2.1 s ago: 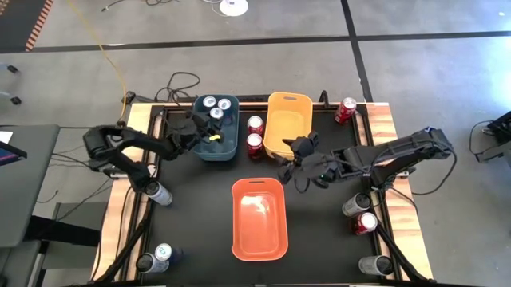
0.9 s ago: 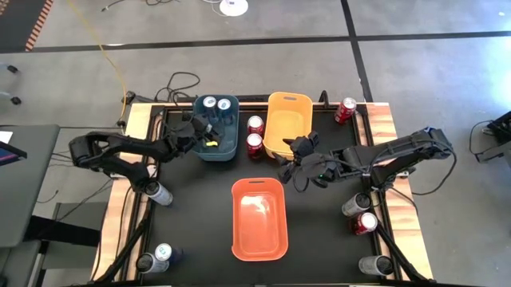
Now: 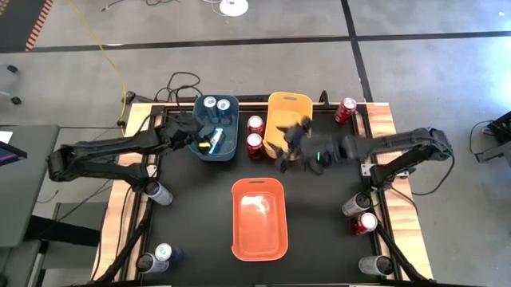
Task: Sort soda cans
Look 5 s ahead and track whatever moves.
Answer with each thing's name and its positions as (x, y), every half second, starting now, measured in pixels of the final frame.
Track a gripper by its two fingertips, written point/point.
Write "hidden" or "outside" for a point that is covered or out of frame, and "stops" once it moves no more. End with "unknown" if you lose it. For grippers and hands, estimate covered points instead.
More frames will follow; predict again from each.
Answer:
slim blue and silver can: (216, 140) (215, 140) (212, 143) (210, 143) (211, 142) (220, 128) (229, 129) (232, 132) (236, 134) (240, 136) (242, 138)
robot's left gripper: (202, 122)/(212, 133) (206, 126)/(214, 136) (213, 125)/(223, 136) (211, 137)/(220, 148) (216, 133)/(222, 141) (224, 119)/(229, 131) (237, 124)/(240, 136) (238, 129)/(240, 141) (244, 128)/(245, 141) (249, 132)/(250, 145) (254, 132)/(255, 144)
robot's right gripper: (266, 138)/(276, 124) (254, 98)/(263, 87) (259, 97)/(268, 85) (265, 104)/(273, 92) (272, 97)/(280, 84) (267, 122)/(270, 110) (257, 138)/(258, 125) (270, 133)/(276, 119) (270, 138)/(272, 124) (266, 142)/(268, 126) (257, 145)/(261, 126)

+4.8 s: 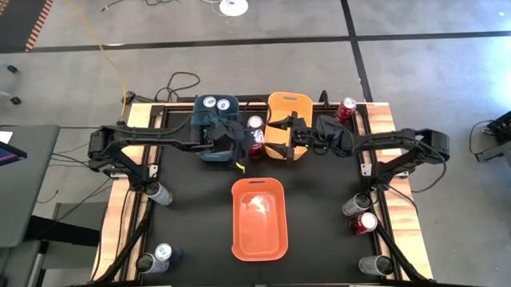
slim blue and silver can: (241, 137) (244, 139) (243, 136) (243, 135) (243, 135) (245, 132) (251, 126) (264, 121) (263, 126) (263, 131) (263, 132)
robot's left gripper: (252, 131)/(253, 144) (255, 134)/(255, 146) (253, 128)/(255, 143) (256, 130)/(257, 144) (256, 128)/(258, 142) (246, 115)/(252, 133) (233, 117)/(238, 137) (236, 123)/(243, 144) (241, 126)/(247, 147) (248, 126)/(254, 146) (248, 127)/(252, 142)
robot's right gripper: (264, 143)/(267, 124) (252, 143)/(256, 126) (255, 138)/(257, 128) (254, 141)/(257, 127) (255, 138)/(257, 128) (255, 132)/(257, 121) (261, 129)/(260, 119) (280, 123)/(276, 115) (281, 129)/(276, 120) stops

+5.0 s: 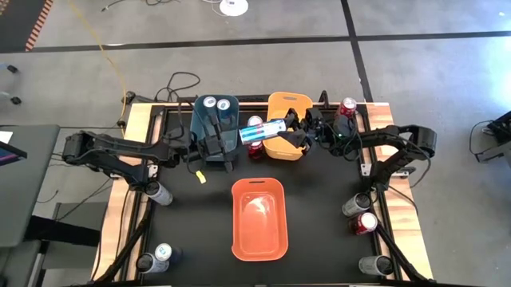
slim blue and silver can: (263, 132) (248, 121) (211, 110) (209, 115) (206, 120) stops
robot's left gripper: (248, 127)/(252, 142) (234, 117)/(240, 131) (198, 105)/(207, 116) (202, 118)/(209, 128) (203, 118)/(210, 126) (204, 115)/(213, 125) (202, 107)/(212, 118) (204, 100)/(214, 111) (196, 104)/(205, 117) (193, 127)/(200, 141) (205, 133)/(212, 147)
robot's right gripper: (279, 131)/(274, 122) (281, 128)/(274, 115) (279, 123)/(273, 113) (280, 124)/(273, 115) (278, 124)/(272, 115) (278, 123)/(272, 115) (278, 124)/(272, 115) (276, 124)/(272, 115) (276, 120)/(275, 112) (293, 109)/(296, 99) (309, 134)/(315, 122)

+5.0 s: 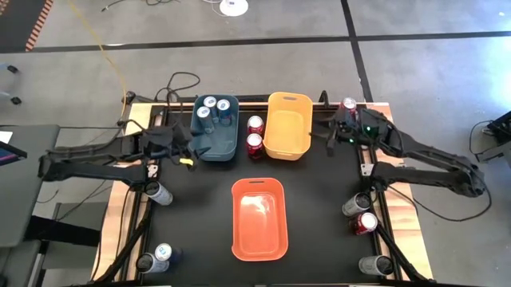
robot's left gripper: (205, 133)/(212, 147) (211, 138)/(216, 152) (207, 145)/(212, 159) (201, 165)/(204, 179) (189, 216)/(189, 232) (168, 230)/(177, 241) (158, 238)/(170, 248) (160, 234)/(172, 244) (170, 237)/(179, 246) (174, 233)/(182, 244) (167, 234)/(181, 250)
robot's right gripper: (309, 134)/(315, 122) (314, 153)/(319, 142) (318, 162)/(321, 149) (306, 154)/(313, 139) (291, 166)/(296, 150) (279, 194)/(281, 177) (278, 198)/(279, 181) (276, 193)/(278, 176) (275, 183)/(278, 167) (275, 185)/(278, 168) (276, 191)/(278, 174)

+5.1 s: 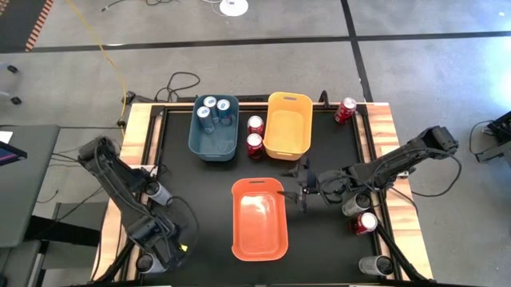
dark blue can with silver top: hidden hidden hidden hidden hidden hidden hidden (218, 191) (217, 186) (218, 179) (220, 175)
robot's left gripper: (164, 236)/(179, 254) (154, 241)/(168, 259) (165, 240)/(172, 252) (175, 226)/(181, 239) (198, 197)/(203, 210) (205, 191)/(209, 205) (210, 188)/(215, 201) (216, 187)/(220, 200) (213, 170)/(221, 190) (204, 181)/(214, 202) (203, 173)/(217, 190)
robot's right gripper: (276, 192)/(279, 175) (277, 193)/(279, 176) (276, 191)/(279, 175) (272, 187)/(273, 170) (246, 197)/(246, 179) (225, 204)/(224, 181) (222, 209)/(219, 187) (221, 205)/(218, 191) (216, 194)/(214, 181) (216, 188)/(214, 174) (217, 186)/(215, 172)

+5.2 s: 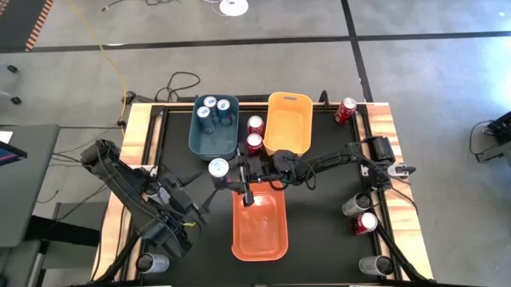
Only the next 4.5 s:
dark blue can with silver top: (220, 174) (221, 177) (222, 181) (215, 176) (215, 175) (220, 176) (221, 172) (225, 140) (225, 110) (219, 116)
robot's left gripper: (205, 171)/(219, 188) (221, 172)/(234, 189) (221, 176)/(231, 189) (213, 169)/(223, 181) (212, 170)/(222, 181) (216, 169)/(226, 179) (216, 169)/(226, 180) (197, 159)/(209, 174) (183, 147)/(197, 162) (184, 147)/(197, 162)
robot's right gripper: (217, 184)/(215, 170) (219, 192)/(215, 177) (219, 190)/(215, 175) (225, 187)/(217, 166) (228, 187)/(223, 163) (220, 186)/(215, 164) (221, 182)/(218, 168) (220, 135)/(221, 121) (219, 113)/(223, 103) (212, 117)/(218, 108)

